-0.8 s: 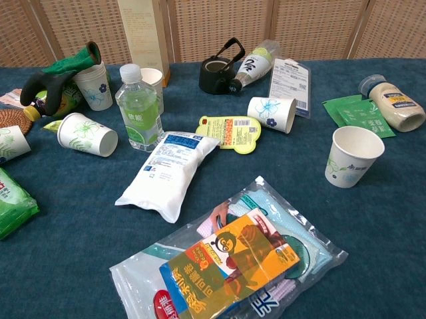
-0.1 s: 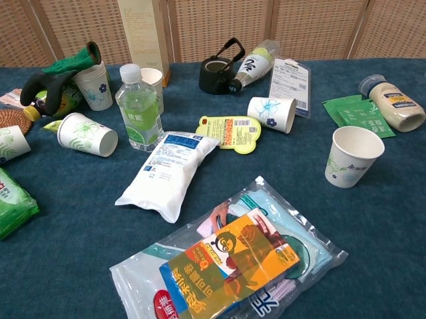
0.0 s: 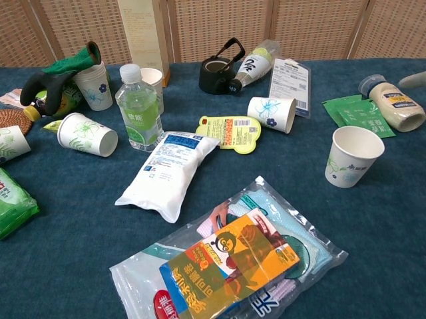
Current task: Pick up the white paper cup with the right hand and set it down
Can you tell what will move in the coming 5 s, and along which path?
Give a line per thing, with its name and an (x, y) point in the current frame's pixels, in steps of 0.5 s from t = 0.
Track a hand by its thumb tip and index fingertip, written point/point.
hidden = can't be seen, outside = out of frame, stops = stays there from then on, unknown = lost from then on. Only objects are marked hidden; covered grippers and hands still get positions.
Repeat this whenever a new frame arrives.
white floral paper cup: (353, 156) (353, 156) (354, 158) (352, 161) (348, 160) (372, 156) (383, 165) (386, 171) stops
five-fingered robot hand: (425, 165)/(400, 84) (365, 176)/(337, 100) (357, 173)/(335, 128) (354, 165)/(338, 133) (359, 156)/(349, 131) (387, 155)/(373, 112) (379, 168)/(355, 113) (370, 177)/(337, 134) (373, 187)/(343, 139) (378, 194)/(347, 142) (381, 194)/(351, 137)

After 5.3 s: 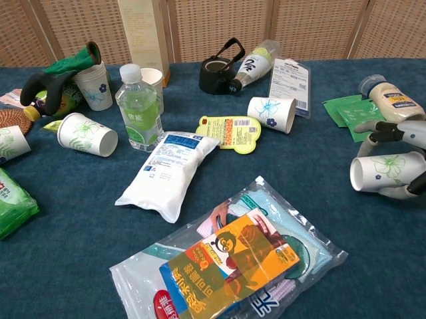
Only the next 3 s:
white floral paper cup: (389, 173) (377, 157) (371, 150) (370, 165) (373, 169) stops
five-fingered robot hand: (379, 191)/(355, 130) (363, 170)/(349, 114) (359, 159)/(353, 106) (359, 156)/(351, 112) (381, 139)/(373, 76) (407, 123)/(400, 47) outside

